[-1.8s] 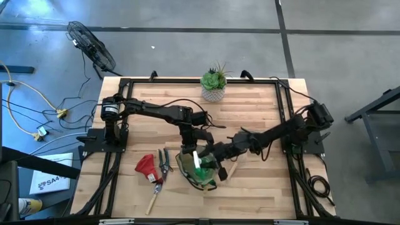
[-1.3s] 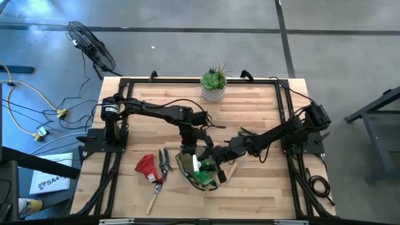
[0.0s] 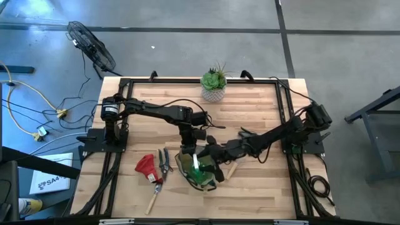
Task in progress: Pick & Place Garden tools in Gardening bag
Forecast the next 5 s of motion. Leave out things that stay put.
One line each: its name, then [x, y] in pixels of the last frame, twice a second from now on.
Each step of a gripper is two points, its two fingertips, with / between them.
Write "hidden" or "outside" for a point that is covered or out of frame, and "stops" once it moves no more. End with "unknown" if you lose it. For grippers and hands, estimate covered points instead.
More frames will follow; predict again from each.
green spray bottle: [201, 169] [202, 167] [202, 166] [203, 165] [203, 164] [204, 162] [204, 161] stops
green-trimmed gardening bag: [196, 167] [196, 167] [196, 166] [197, 164] [197, 163] [198, 161] [198, 159] stops
robot's left gripper: [193, 157]/[193, 157] [193, 157]/[193, 157] [193, 156]/[193, 156] [196, 152]/[196, 152] [195, 152]/[195, 152] [194, 149]/[196, 155] [194, 149]/[197, 157] [191, 143]/[194, 152] [191, 137]/[194, 147] [191, 123]/[195, 136] [185, 120]/[189, 135]
robot's right gripper: [197, 170]/[195, 159] [206, 163]/[206, 152] [210, 167]/[210, 156] [212, 170]/[211, 159] [213, 170]/[213, 159] [214, 173]/[214, 162] [215, 174]/[214, 163] [215, 175]/[214, 164] [215, 175]/[214, 163] [216, 173]/[215, 162] [238, 155]/[239, 145]

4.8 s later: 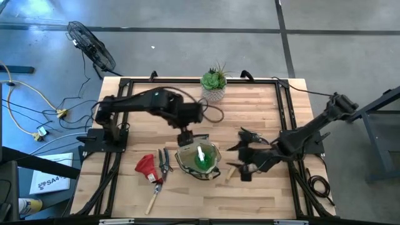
dark-handled pruning shears: [252, 136] [252, 136] hidden [254, 137] [254, 137] [254, 135] hidden [241, 126] [233, 140] [230, 147] [225, 148]
robot's left gripper: [187, 121]/[190, 135] [180, 124]/[183, 138] [174, 122]/[179, 135] [173, 117]/[179, 130] [175, 125]/[181, 138] [174, 130]/[179, 144] [174, 128]/[180, 142] [174, 128]/[180, 141] [174, 128]/[180, 141] [177, 129]/[183, 143] [178, 128]/[185, 141]
robot's right gripper: [227, 162]/[227, 151] [246, 146]/[249, 137] [247, 139]/[251, 131] [243, 139]/[247, 132] [243, 139]/[245, 135] [243, 136]/[244, 135] [243, 132]/[243, 131] [238, 130]/[239, 128] [229, 145]/[228, 143] [231, 153]/[231, 151] [229, 155]/[229, 153]

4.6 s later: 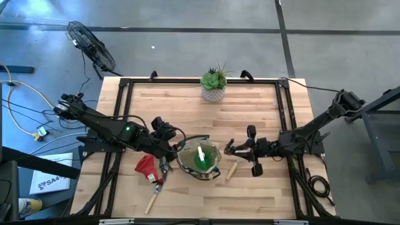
green spray bottle: [202, 159] [202, 159] [202, 159] [201, 160] [198, 161] [194, 161] stops
green-trimmed gardening bag: [199, 157] [199, 157] [199, 157] [197, 158] [193, 159] [190, 159] stops
dark-handled pruning shears: [229, 148] [224, 148] [220, 149] [216, 153] [209, 157] [205, 156] stops
robot's left gripper: [177, 130]/[183, 143] [178, 128]/[185, 141] [179, 130]/[184, 144] [179, 130]/[184, 144] [179, 130]/[184, 144] [180, 133]/[186, 146] [180, 142]/[184, 156] [186, 136]/[189, 149] [176, 137]/[179, 151] [168, 139]/[174, 151] [161, 141]/[170, 150]
robot's right gripper: [231, 152]/[231, 151] [227, 155]/[226, 154] [221, 152]/[220, 150] [217, 157]/[216, 155] [209, 160]/[209, 159] [206, 158]/[205, 157] stops

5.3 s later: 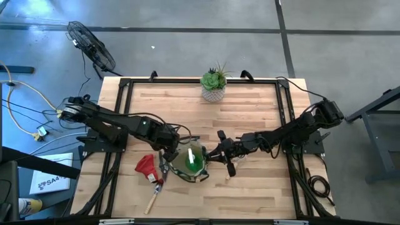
dark-handled pruning shears: [204, 156] [204, 156] [204, 156] [204, 156] [204, 156] [203, 156] [198, 158] [196, 159] [200, 154] [206, 147] [206, 145]
robot's left gripper: [162, 144]/[171, 154] [164, 145]/[172, 155] [166, 147]/[171, 155] [170, 149]/[170, 149] [171, 152]/[171, 153] stops
robot's right gripper: [206, 159]/[205, 157] [206, 159]/[205, 157] [206, 159]/[205, 157] [206, 159]/[205, 157] [206, 158]/[205, 157] [205, 158]/[205, 156] [196, 162]/[196, 160] [195, 161]/[195, 159] [199, 155]/[199, 154] [205, 147]/[205, 145] [204, 147]/[204, 145]

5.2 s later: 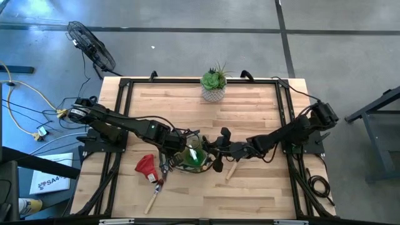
dark-handled pruning shears: [206, 146] [207, 146] [208, 147] [209, 147] [210, 147] [212, 147] stops
robot's left gripper: [174, 153]/[174, 153] [174, 153]/[174, 153] [174, 153]/[174, 153] [174, 153]/[174, 153] [178, 154]/[178, 154] [178, 154]/[178, 154] [177, 154]/[178, 154] [178, 150]/[179, 154] [182, 150]/[185, 157] stops
robot's right gripper: [203, 148]/[204, 146] [203, 152]/[204, 146] [203, 158]/[205, 146] [208, 160]/[210, 145] [211, 160]/[213, 144] [219, 166]/[218, 150] [221, 170]/[220, 154] stops

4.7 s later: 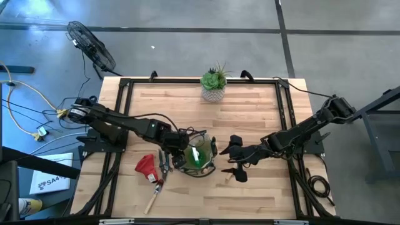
robot's left gripper: [180, 151]/[183, 159] [181, 147]/[185, 155] [181, 145]/[184, 152] [182, 142]/[185, 151] [165, 150]/[168, 159] [152, 160]/[157, 167] [150, 174]/[157, 179] [148, 174]/[154, 181] [149, 171]/[154, 178] [146, 176]/[150, 181] [148, 178]/[148, 178]

